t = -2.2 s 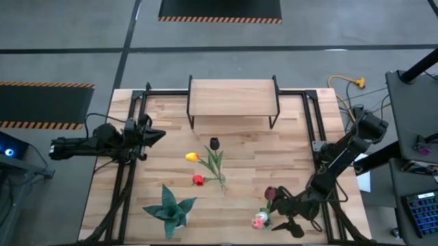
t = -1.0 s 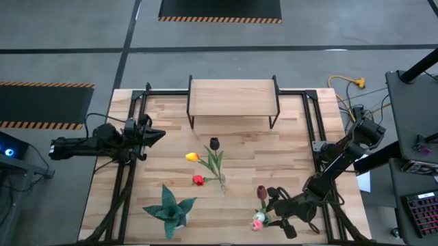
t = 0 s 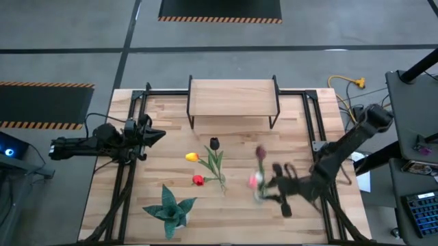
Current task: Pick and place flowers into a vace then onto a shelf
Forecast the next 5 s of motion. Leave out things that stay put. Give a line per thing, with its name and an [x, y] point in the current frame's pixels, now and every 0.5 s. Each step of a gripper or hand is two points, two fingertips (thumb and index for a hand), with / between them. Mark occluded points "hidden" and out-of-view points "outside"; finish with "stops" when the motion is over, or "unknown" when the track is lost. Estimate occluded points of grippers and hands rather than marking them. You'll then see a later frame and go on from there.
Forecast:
glass vase with pink, white and maroon tulips: [259, 178] [280, 115] [275, 80] [267, 70] stops
robot's right gripper: [259, 198]/[258, 192] [259, 130]/[261, 125] [261, 92]/[265, 89] [257, 84]/[261, 82] [255, 83]/[261, 80] [255, 83]/[263, 79] [261, 88]/[273, 79] [262, 132]/[264, 119] [245, 167]/[246, 153] [230, 190]/[228, 176] [223, 188]/[223, 174]

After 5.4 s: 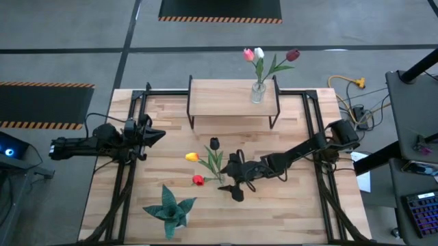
glass vase with red, yellow and black tulips: [211, 167] [210, 165] [212, 143] [217, 108] [222, 73] [218, 74] stops
robot's right gripper: [217, 187]/[218, 173] [216, 184]/[216, 172] [214, 180]/[215, 172] [202, 135]/[205, 127] [205, 91]/[211, 85] [207, 89]/[212, 83] [207, 90]/[214, 83] [205, 92]/[216, 81] [215, 103]/[224, 90] [249, 131]/[251, 122] [279, 139]/[279, 139]

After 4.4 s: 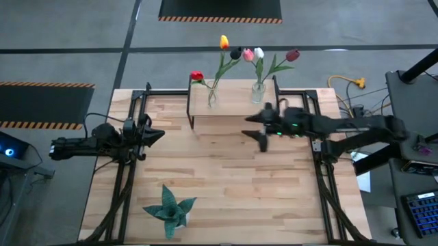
human hand: outside outside outside outside outside outside outside outside outside [436, 241]/[429, 236] [432, 230]/[419, 222]
robot's left gripper: [166, 134]/[166, 134] [167, 134]/[167, 134] [171, 138]/[171, 138] [174, 142]/[174, 142] stops
robot's right gripper: [239, 130]/[242, 119] [276, 138]/[275, 137] [279, 144]/[279, 144] stops

